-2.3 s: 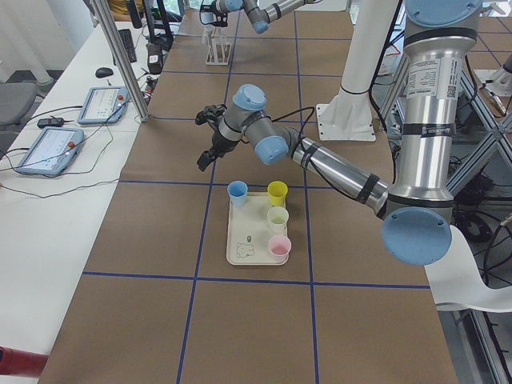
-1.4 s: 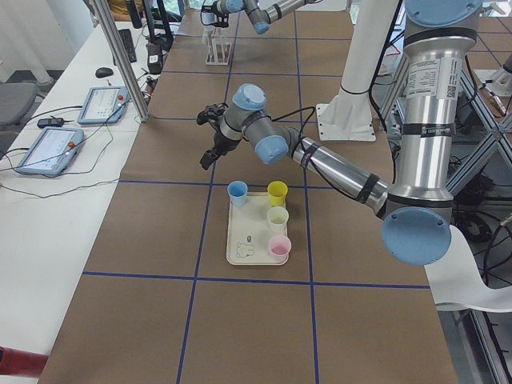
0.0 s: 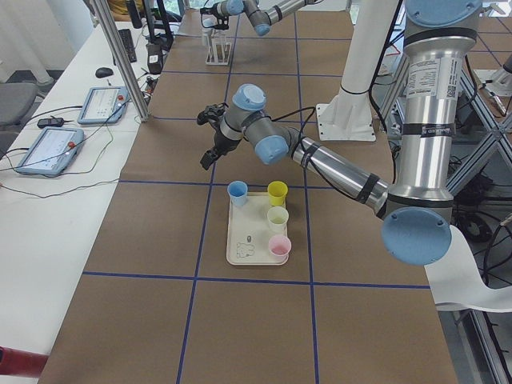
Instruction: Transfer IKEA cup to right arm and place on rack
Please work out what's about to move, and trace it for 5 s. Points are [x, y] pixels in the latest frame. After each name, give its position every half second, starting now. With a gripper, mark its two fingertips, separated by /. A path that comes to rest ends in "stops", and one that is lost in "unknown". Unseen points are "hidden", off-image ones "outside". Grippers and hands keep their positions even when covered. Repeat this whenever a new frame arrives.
blue cup: [238, 194] [238, 194] [238, 194] [238, 194] [238, 194] [238, 194] [238, 194] [238, 194] [237, 191] [232, 180] [235, 136]
robot's left gripper: [206, 168]/[223, 155] [205, 168]/[223, 155] [205, 167]/[223, 155] [205, 171]/[222, 158] [208, 184]/[223, 168] [219, 198]/[231, 181] [227, 200]/[236, 186] [231, 199]/[235, 192] [233, 195]/[234, 195] [228, 184]/[229, 184] [229, 148]/[229, 147]
robot's right gripper: [216, 14]/[203, 14] [214, 13]/[202, 12] [212, 14]/[199, 8] [222, 26]/[209, 14] [231, 34]/[220, 25] [234, 38]/[223, 29] [236, 41]/[224, 33] [237, 42]/[225, 34] [237, 43]/[225, 35] [237, 48]/[225, 40] [240, 61]/[228, 54]

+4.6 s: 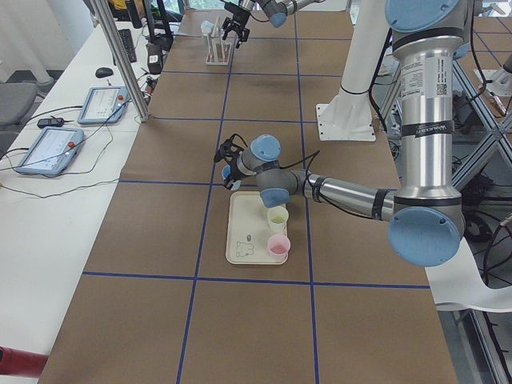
blue cup: [231, 178] [235, 126] [241, 87] [249, 76] [254, 73] [255, 75] [257, 78] [257, 78] [257, 78] [257, 78] [246, 74]
robot's left gripper: [227, 180]/[227, 180] [230, 138]/[230, 137] [244, 93]/[245, 92] [255, 80]/[255, 80] [254, 84]/[254, 84] [257, 87]/[257, 86] [259, 91]/[259, 91] [259, 91]/[259, 91] [259, 91]/[259, 91] [258, 92]/[259, 85] [251, 103]/[254, 83]
robot's right gripper: [237, 49]/[225, 42] [241, 63]/[228, 57] [243, 80]/[229, 74] [258, 90]/[242, 85] [268, 90]/[251, 86] [271, 89]/[254, 85] [272, 88]/[254, 84] [271, 88]/[254, 85] [269, 89]/[255, 86] [268, 88]/[255, 86] [259, 86]/[247, 82]

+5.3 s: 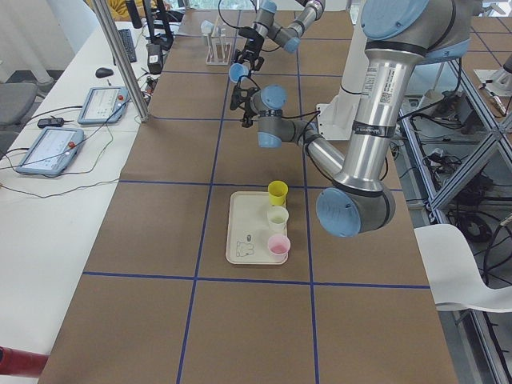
blue cup: [238, 72] [223, 50] [207, 26] [200, 13] [199, 13] [200, 19] [200, 24] stops
robot's left gripper: [242, 120]/[247, 100] [222, 149]/[231, 130] [213, 162]/[229, 145] stops
robot's right gripper: [248, 78]/[237, 74] [232, 58]/[222, 52] [215, 30]/[203, 22] [206, 7]/[194, 3] [205, 10]/[195, 8] [206, 16]/[195, 14] [207, 20]/[196, 18] stops

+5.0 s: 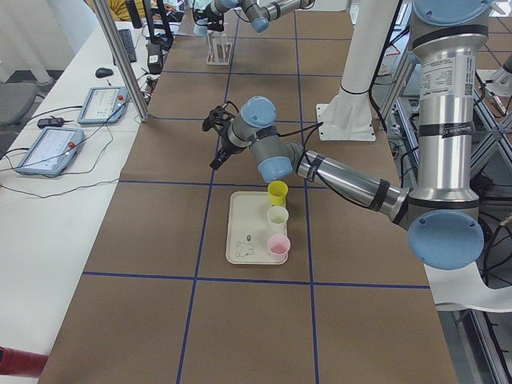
blue cup: [201, 27] [203, 28] [206, 28] [207, 29] [207, 31] [208, 35] [209, 40] stops
robot's left gripper: [214, 165]/[229, 147] [214, 164]/[229, 146] [214, 163]/[228, 145] [214, 163]/[228, 144] [214, 163]/[228, 144] [214, 163]/[228, 145] [214, 164]/[228, 145] [214, 164]/[229, 146] [217, 169]/[231, 151] [231, 189]/[243, 171] [249, 212]/[261, 194]
robot's right gripper: [207, 23]/[197, 21] [212, 24]/[202, 22] [213, 24]/[203, 22] [213, 26]/[203, 24] [214, 28]/[204, 26] [215, 31]/[205, 29] [217, 31]/[202, 28] [210, 29]/[195, 23] [217, 32]/[202, 22] [228, 44]/[215, 36] [231, 49]/[219, 42]

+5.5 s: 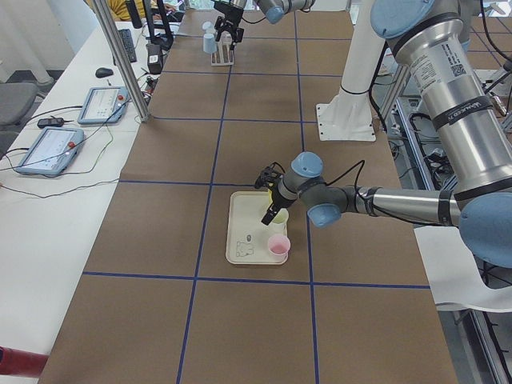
pale green cup: [278, 218] [277, 218] [277, 217] [275, 214] [261, 197] [248, 180] hidden hidden hidden hidden hidden
robot's left gripper: [264, 222]/[276, 205] [271, 226]/[281, 212] [270, 225]/[276, 218] [270, 224]/[271, 222] [262, 222]/[263, 222] [240, 194]/[241, 194] [236, 132]/[237, 131] [247, 93]/[247, 92] [256, 81]/[256, 80] stops
robot's right gripper: [232, 50]/[219, 43] [232, 51]/[219, 43] [232, 51]/[219, 44] [232, 51]/[220, 44] [233, 52]/[220, 45] [234, 62]/[221, 55] [238, 75]/[223, 70] [247, 83]/[231, 78] [259, 84]/[242, 79] [267, 85]/[249, 80] [270, 86]/[252, 82]

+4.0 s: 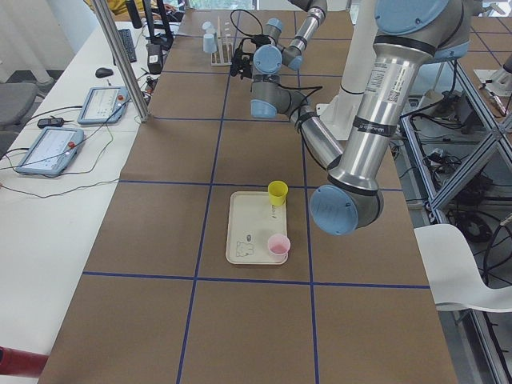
robot's left gripper: [256, 80]/[256, 79] [257, 78]/[257, 77] [257, 80]/[257, 79] [258, 84]/[259, 83] [260, 86]/[260, 85] [260, 87]/[261, 86] [260, 88]/[260, 87] [260, 88]/[260, 87] [260, 88]/[261, 84] [252, 94]/[256, 75] [238, 107]/[245, 87]
robot's right gripper: [259, 84]/[242, 79] [267, 85]/[249, 81] [270, 86]/[252, 81] [271, 86]/[253, 81] [271, 85]/[253, 81] [271, 86]/[253, 81] [268, 86]/[255, 83] [268, 86]/[255, 83] [267, 86]/[254, 82] [267, 86]/[254, 82] [264, 79]/[252, 75]

